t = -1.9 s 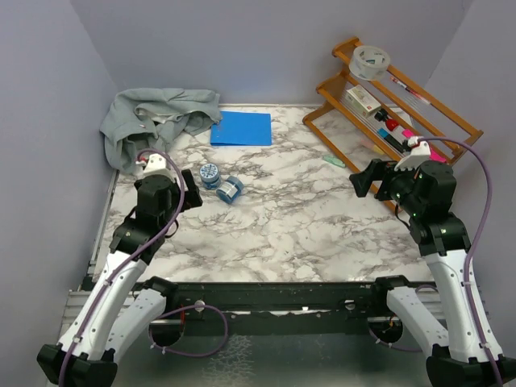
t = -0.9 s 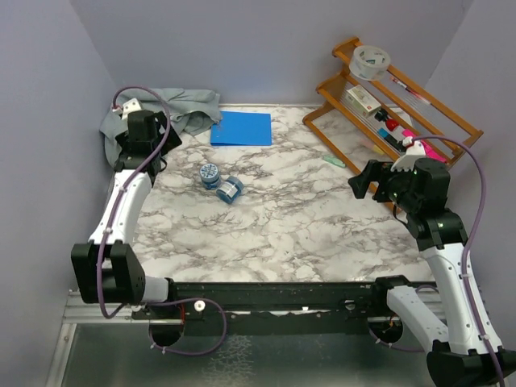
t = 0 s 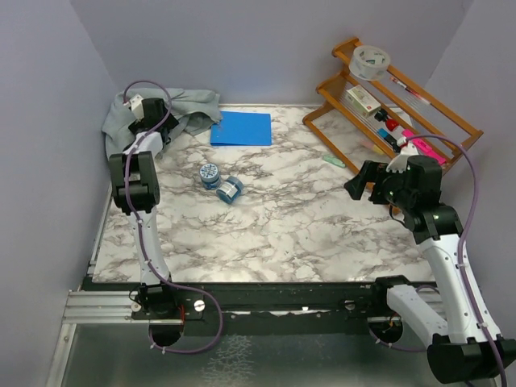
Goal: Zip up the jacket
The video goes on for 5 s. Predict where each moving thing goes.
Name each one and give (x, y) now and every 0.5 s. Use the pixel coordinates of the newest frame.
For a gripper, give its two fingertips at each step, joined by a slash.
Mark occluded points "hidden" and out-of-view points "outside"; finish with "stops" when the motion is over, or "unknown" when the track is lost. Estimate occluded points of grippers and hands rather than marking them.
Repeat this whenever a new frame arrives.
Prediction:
grey zip jacket: (156, 121) (159, 116) (179, 110) (215, 134) (223, 173) (223, 202) stops
blue folder: (241, 129) (241, 129) (250, 128) (268, 127) (272, 129) stops
robot's left gripper: (150, 137)/(167, 122) (167, 123)/(167, 123) (164, 83)/(165, 83) (210, 93)/(211, 93) (182, 152)/(207, 152) (163, 183)/(187, 169) (136, 212)/(155, 187) (126, 219)/(144, 192) (125, 221)/(144, 194) (125, 224)/(144, 197) (126, 226)/(146, 199)
robot's right gripper: (346, 184)/(372, 186) (344, 185)/(370, 188) (346, 185)/(371, 186) (348, 185)/(373, 185) (342, 192)/(366, 193) (309, 187)/(330, 185) (230, 196)/(240, 171) (212, 234)/(204, 207) (204, 217)/(197, 190) (198, 227)/(187, 200) (193, 244)/(179, 220)

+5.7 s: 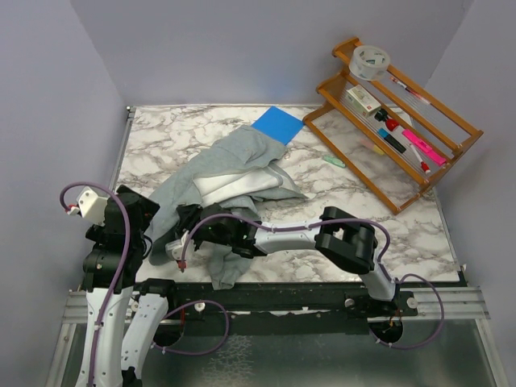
grey zip jacket: (223, 202) (223, 198) (214, 177) (215, 117) (262, 110) (263, 127) (263, 134) (266, 141) (267, 147) (266, 140) (270, 135)
robot's left gripper: (125, 226)/(145, 200) (109, 219)/(130, 191) (72, 209)/(93, 177) (114, 179)/(144, 162) (185, 156)/(212, 165) (211, 146)/(234, 162) (231, 139)/(254, 152) (246, 148)/(276, 154) (257, 142)/(263, 143) (217, 85)/(217, 85) (224, 57)/(224, 57)
robot's right gripper: (179, 220)/(175, 212) (174, 200)/(174, 200) (189, 98)/(189, 98) (228, 21)/(228, 21) (289, 2)/(289, 2) (274, 42)/(274, 42) (279, 59)/(279, 59) (275, 72)/(276, 72) (277, 86)/(277, 86) (314, 77)/(314, 77) (325, 97)/(325, 97)

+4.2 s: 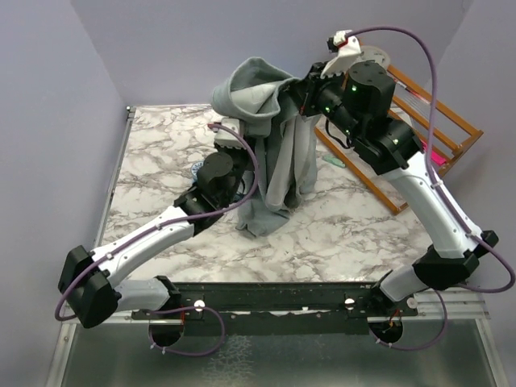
grey zip jacket: (268, 145) (264, 137) (275, 134) (271, 160) (267, 176) (268, 174) (268, 174) (268, 174) (271, 170) (277, 164) (279, 160)
robot's left gripper: (252, 136)/(252, 136) (213, 67)/(213, 67) (233, 59)/(233, 59) (212, 91)/(212, 91) (188, 122)/(208, 118) (182, 143)/(206, 135) (207, 199)/(229, 191) (207, 196)/(227, 188) (207, 200)/(228, 192) (226, 197)/(246, 194) (248, 196)/(269, 196)
robot's right gripper: (287, 86)/(287, 86) (321, 82)/(321, 82) (334, 99)/(334, 99) (285, 137)/(285, 137) (259, 152)/(273, 147) (288, 168)/(303, 164) (271, 173)/(286, 173) (269, 155)/(283, 161) (270, 146)/(270, 146) (294, 101)/(294, 101) (317, 73)/(317, 73)

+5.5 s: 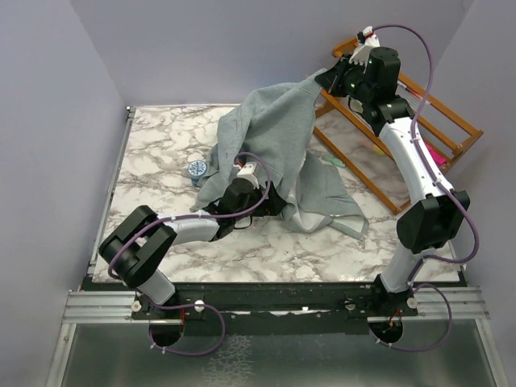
grey zip jacket: (280, 157) (280, 160) (284, 163) (273, 170) (252, 179) (259, 186) (261, 187) (261, 186) (261, 186) (259, 186) (256, 185)
robot's left gripper: (265, 201)/(284, 201) (278, 195)/(278, 195) (258, 172)/(258, 172) (208, 157)/(208, 157) (179, 142)/(179, 142) (245, 230)/(260, 235) (225, 208)/(252, 209) (205, 210)/(232, 207) (221, 192)/(247, 191) (202, 208)/(227, 202) (196, 208)/(221, 200)
robot's right gripper: (318, 78)/(318, 78) (319, 82)/(319, 82) (319, 88)/(320, 88) (313, 97)/(313, 97) (300, 106)/(300, 106) (294, 119)/(294, 119) (280, 101)/(280, 101) (286, 121)/(300, 120) (313, 143)/(325, 142) (300, 163)/(312, 162) (290, 159)/(293, 159)

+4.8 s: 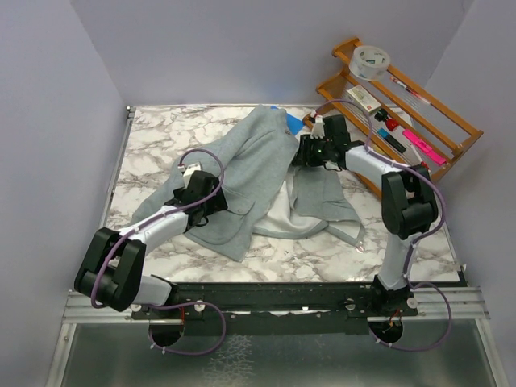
grey zip jacket: (256, 185) (256, 185) (265, 183) (269, 180) (262, 183) (261, 183) (260, 183) (259, 183) (255, 182) (251, 185) (250, 188)
robot's left gripper: (195, 209)/(220, 201) (196, 204)/(221, 196) (197, 199)/(222, 191) (204, 197)/(228, 191) (259, 193)/(283, 199) (308, 187)/(332, 193) (323, 197)/(346, 200) (344, 198)/(357, 198) (336, 200)/(336, 200) (309, 221)/(309, 221) (280, 223)/(280, 223)
robot's right gripper: (293, 164)/(301, 163) (298, 151)/(298, 151) (327, 110)/(327, 110) (335, 88)/(335, 88) (305, 101)/(305, 101) (298, 95)/(298, 95) (298, 93)/(298, 93) (299, 92)/(299, 92) (310, 90)/(310, 90) (316, 93)/(316, 93) (308, 113)/(308, 113)

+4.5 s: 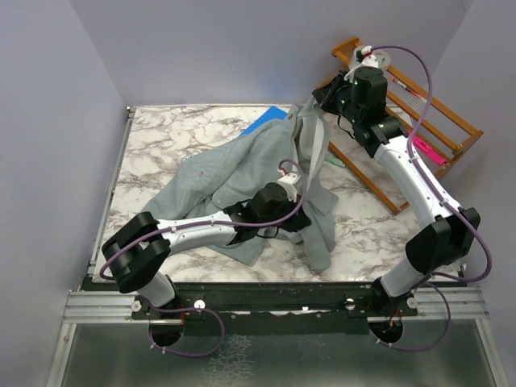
robot's left gripper: (310, 220)/(310, 220) (280, 223)/(280, 223) (273, 221)/(280, 223) (260, 213)/(275, 217) (245, 210)/(262, 213) (230, 205)/(250, 206) (220, 206)/(241, 205) (223, 198)/(248, 198) (231, 186)/(242, 185) (220, 184)/(222, 184) (209, 180)/(225, 174)
robot's right gripper: (316, 93)/(316, 93) (308, 113)/(308, 113) (290, 105)/(295, 105) (278, 125)/(285, 123) (311, 142)/(313, 143) (276, 149)/(276, 149) (280, 168)/(286, 167) (290, 195)/(309, 193) (292, 174)/(295, 174) (310, 165)/(310, 165) (316, 160)/(332, 162)

